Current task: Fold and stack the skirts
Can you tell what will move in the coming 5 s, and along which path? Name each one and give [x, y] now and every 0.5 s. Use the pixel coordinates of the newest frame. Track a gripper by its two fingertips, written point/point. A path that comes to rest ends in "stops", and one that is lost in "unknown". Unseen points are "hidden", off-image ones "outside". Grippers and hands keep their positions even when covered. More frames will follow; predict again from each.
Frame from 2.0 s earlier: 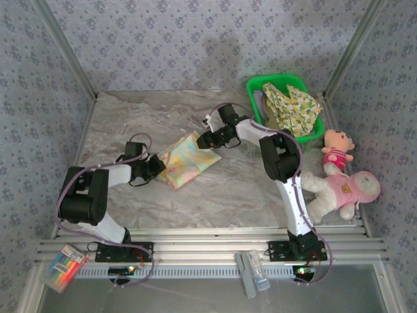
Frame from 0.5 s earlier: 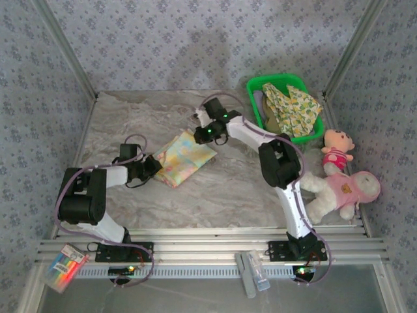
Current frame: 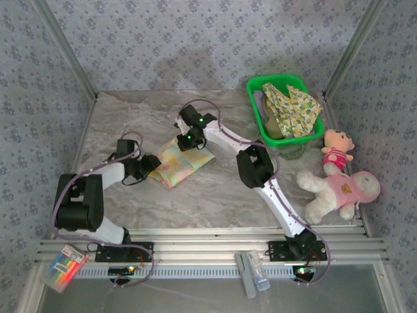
pastel floral skirt: [179, 161] [180, 161] [179, 162] [177, 164] [176, 162] [159, 144] [132, 131] [125, 126] stops
lemon print skirt: [293, 109] [293, 109] [293, 109] [293, 109] [293, 109] [293, 109] [293, 109] [293, 109] [292, 110] [288, 107] [232, 97]
robot's left gripper: [153, 171]/[159, 164] [155, 169]/[165, 158] [153, 171]/[167, 158] [172, 159]/[190, 147] [163, 169]/[184, 163] [149, 154]/[169, 149] [111, 139]/[132, 137] [112, 127]/[132, 128] [111, 129]/[131, 130] [112, 125]/[134, 123] [132, 120]/[150, 109]
robot's right gripper: [182, 148]/[183, 148] [182, 149]/[182, 149] [184, 151]/[185, 151] [184, 150]/[186, 151] [182, 147]/[185, 149] [205, 106]/[222, 116] [242, 117]/[259, 129] [261, 113]/[280, 123] [280, 117]/[301, 119] [295, 112]/[296, 112] [250, 87]/[251, 87]

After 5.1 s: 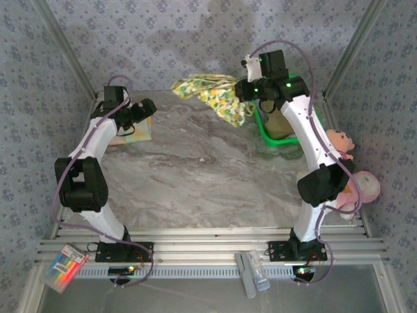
lemon print skirt: [218, 95] [214, 138] [211, 164] [211, 164] [211, 164] [211, 164] [209, 163] [194, 139] [192, 114] [193, 105] [195, 116]
robot's left gripper: [135, 120]/[152, 109] [137, 130]/[153, 116] [150, 159]/[166, 144] [164, 166]/[184, 160] [160, 175]/[180, 170] [161, 177]/[179, 172] [168, 174]/[170, 173] [162, 111]/[163, 111] [151, 77]/[151, 77] [141, 80]/[142, 80] [140, 64]/[141, 64]
robot's right gripper: [237, 90]/[238, 90] [233, 140]/[251, 142] [231, 175]/[251, 170] [237, 162]/[256, 166] [233, 137]/[247, 149] [231, 142]/[242, 148] [234, 147]/[235, 147] [250, 103]/[250, 103] [249, 64]/[249, 64] [251, 66]/[251, 66] [242, 55]/[242, 55]

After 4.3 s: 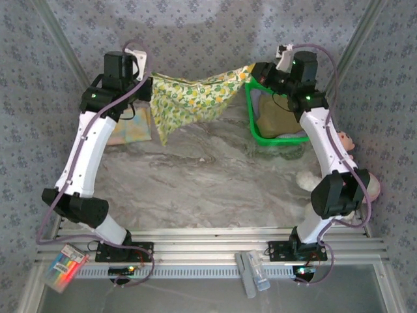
lemon print skirt: [192, 100] [194, 112] [197, 124] [199, 136] [199, 136] [195, 142] [193, 142] [190, 142] [194, 143] [207, 143] [212, 143]
robot's left gripper: [144, 82]/[144, 82] [141, 70]/[142, 70] [142, 107]/[146, 108] [144, 145]/[168, 148] [168, 158]/[187, 152] [201, 174]/[221, 169] [189, 161]/[210, 155] [161, 158]/[180, 148] [165, 166]/[183, 155] [196, 171]/[214, 160] [173, 168]/[191, 155]
robot's right gripper: [251, 68]/[251, 68] [245, 56]/[245, 56] [239, 97]/[239, 97] [231, 146]/[248, 151] [208, 153]/[227, 157] [216, 137]/[235, 143] [221, 130]/[240, 135] [209, 140]/[224, 144] [206, 154]/[220, 159] [230, 140]/[246, 147] [238, 152]/[256, 159]

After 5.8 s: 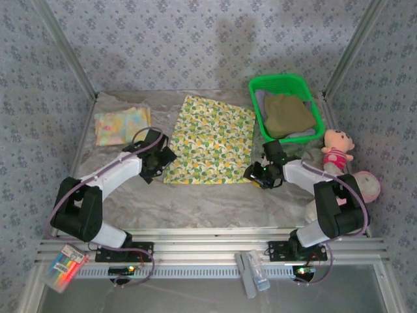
lemon print skirt: [212, 143] [212, 143] [211, 143] [211, 143] [211, 143] [211, 143] [210, 143] [205, 151] [205, 140] [204, 136] [204, 136]
robot's left gripper: [154, 175]/[170, 159] [156, 175]/[172, 159] [156, 178]/[173, 162] [155, 182]/[171, 167] [158, 184]/[168, 175] [163, 183]/[169, 178] [164, 182]/[164, 182] [156, 191]/[156, 191] [154, 134]/[154, 134] [158, 114]/[158, 114] [161, 112]/[161, 112]
robot's right gripper: [246, 177]/[253, 182] [245, 178]/[252, 182] [243, 174]/[250, 178] [246, 176]/[248, 178] [248, 179]/[248, 179] [247, 178]/[247, 179] [247, 179]/[247, 179] [246, 185]/[247, 185] [251, 139]/[251, 139] [248, 122]/[248, 122] [247, 123]/[248, 123]

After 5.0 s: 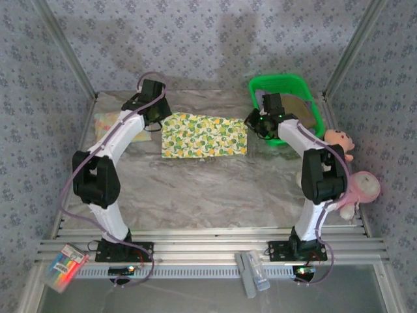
lemon print skirt: [204, 136] [204, 137] [204, 137] [204, 137] [204, 137] [203, 141] [203, 147] stops
green plastic basket: [286, 109] [286, 109] [288, 109] [292, 109] stops
olive brown skirt: [288, 115] [288, 115] [290, 115] [295, 115] stops
lavender skirt: [285, 115] [285, 115] [287, 115] [292, 116] stops
robot's left gripper: [161, 112]/[161, 112] [164, 120]/[164, 120] [166, 124]/[166, 124] [158, 116]/[173, 108] [175, 127]/[192, 117] [179, 147]/[196, 136] [180, 135]/[196, 123] [177, 134]/[191, 121] [177, 134]/[192, 122] [180, 128]/[195, 116] [173, 135]/[189, 123]
robot's right gripper: [247, 123]/[247, 123] [246, 127]/[246, 127] [245, 126]/[245, 126] [240, 115]/[250, 124] [223, 111]/[238, 121] [214, 136]/[231, 143] [208, 126]/[224, 132] [197, 124]/[212, 129] [215, 122]/[230, 129] [218, 122]/[232, 129] [228, 123]/[243, 132]

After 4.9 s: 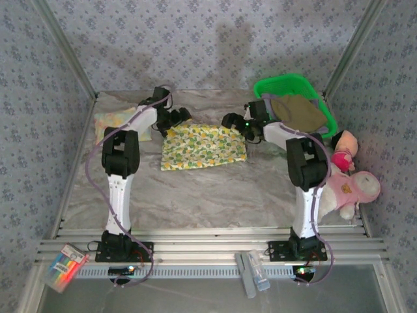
lemon print skirt: [203, 147] [203, 147] [204, 147] [205, 147] [205, 147] [204, 147] [202, 147] [205, 145] [210, 146] stops
robot's left gripper: [173, 132]/[189, 120] [186, 152]/[202, 138] [177, 164]/[193, 151] [177, 164]/[193, 151] [177, 164]/[194, 151] [178, 164]/[195, 152] [195, 159]/[212, 147] [190, 159]/[208, 148] [167, 155]/[185, 148] [168, 155]/[181, 150] [169, 155]/[177, 152]
robot's right gripper: [224, 123]/[240, 131] [211, 144]/[226, 153] [224, 145]/[239, 155] [246, 148]/[254, 155] [235, 151]/[242, 156] [239, 152]/[239, 152] [239, 136]/[239, 136] [228, 141]/[229, 142] [242, 152]/[251, 157] [246, 151]/[255, 158] [245, 148]/[251, 153]

